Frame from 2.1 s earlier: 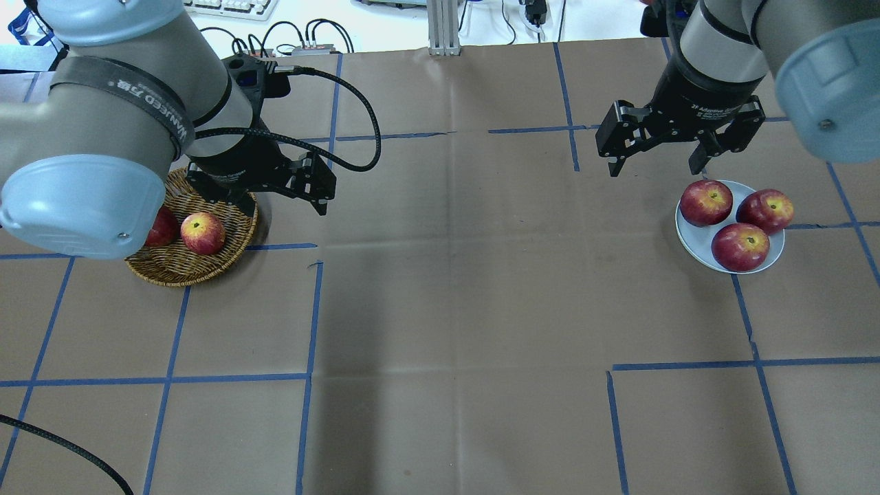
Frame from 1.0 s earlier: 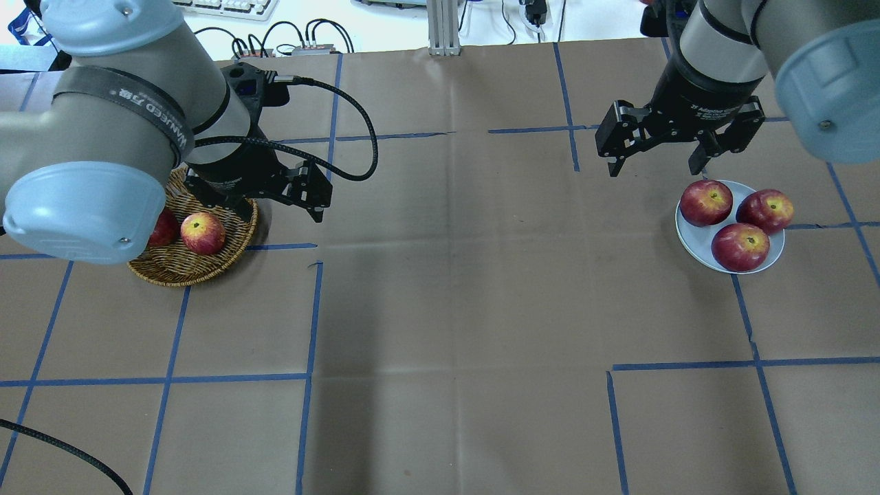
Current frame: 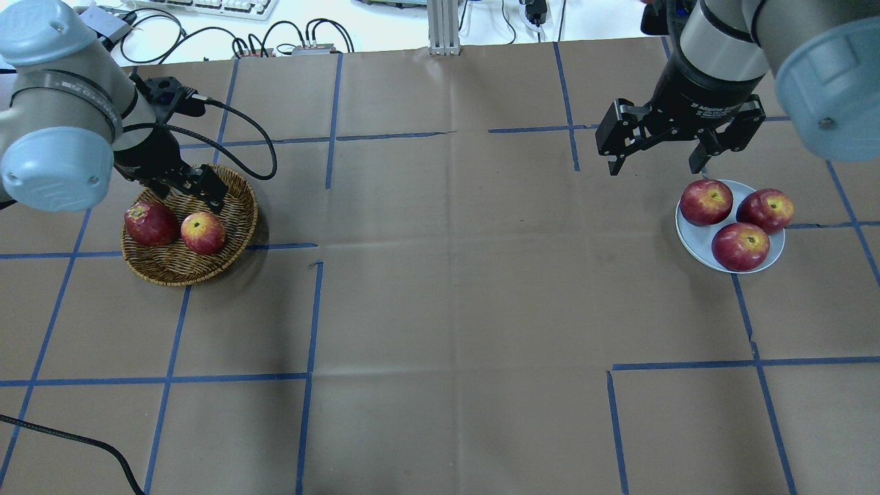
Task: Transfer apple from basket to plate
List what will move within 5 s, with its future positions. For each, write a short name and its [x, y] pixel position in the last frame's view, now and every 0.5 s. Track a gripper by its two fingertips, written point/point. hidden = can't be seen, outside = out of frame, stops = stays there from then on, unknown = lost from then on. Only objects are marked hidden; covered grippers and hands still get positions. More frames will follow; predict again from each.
red-yellow apple: [204, 232] [204, 232] [204, 232] [207, 231] [219, 224] [232, 218] [274, 214] [401, 220] [447, 228] stops
robot's left gripper: [170, 199]/[216, 212] [172, 208]/[215, 220] [180, 221]/[222, 232] [188, 229]/[227, 239] [193, 229]/[220, 236] [206, 214]/[236, 219] [306, 214]/[339, 214] [408, 218]/[440, 217] [432, 228]/[463, 227] [434, 232]/[467, 231] [434, 234]/[471, 233]

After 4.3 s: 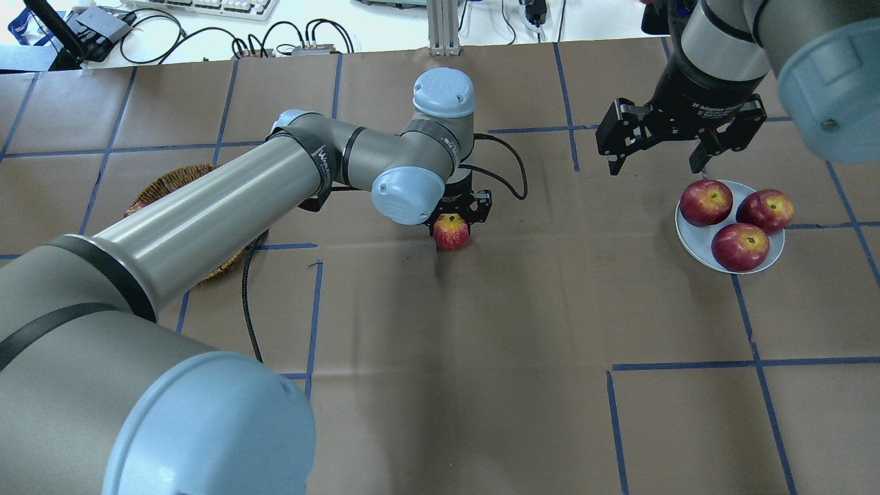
red-yellow apple: [451, 231] [452, 231] [453, 231] [454, 231] [454, 231] [454, 231] [454, 231] [454, 231] [454, 229] [453, 222] [480, 201]
robot's left gripper: [433, 230]/[465, 229] [435, 234]/[469, 233] [432, 233]/[473, 232] [430, 220]/[478, 219] [402, 179]/[457, 176] [320, 152]/[383, 149] [242, 152]/[311, 150] [221, 164]/[294, 161] stops
robot's right gripper: [616, 167]/[690, 166] [615, 167]/[690, 166] [615, 167]/[688, 165] [616, 165]/[690, 164] [617, 157]/[692, 156] [604, 157]/[676, 156] [517, 163]/[580, 163] [442, 196]/[493, 198] [429, 225]/[476, 225] [437, 227]/[472, 227] [452, 197]/[483, 197]

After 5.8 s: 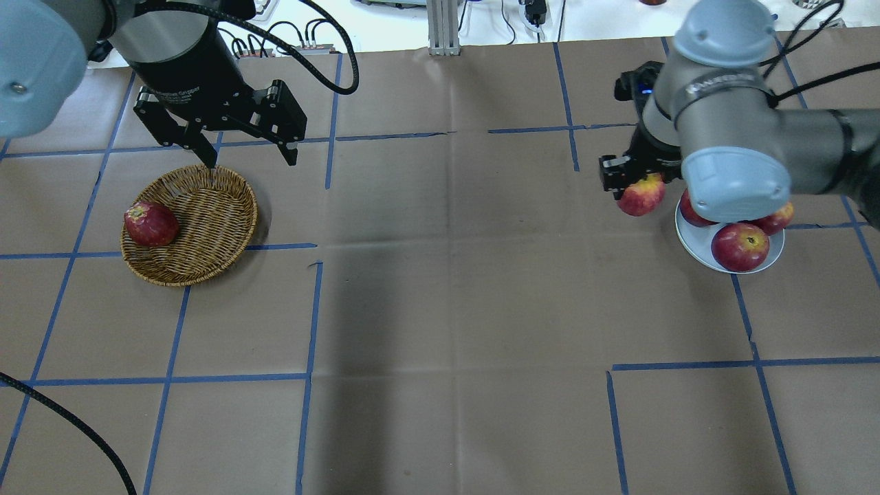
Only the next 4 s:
red-yellow apple: [639, 193] [753, 197] [761, 203] [759, 205] stops
robot's right gripper: [650, 195]/[684, 189] [730, 197]/[762, 188] [740, 202]/[770, 194] [737, 205]/[766, 198] [737, 201]/[769, 193] [729, 182]/[780, 166] [685, 145]/[743, 128] [632, 175]/[702, 168] [629, 189]/[707, 190]

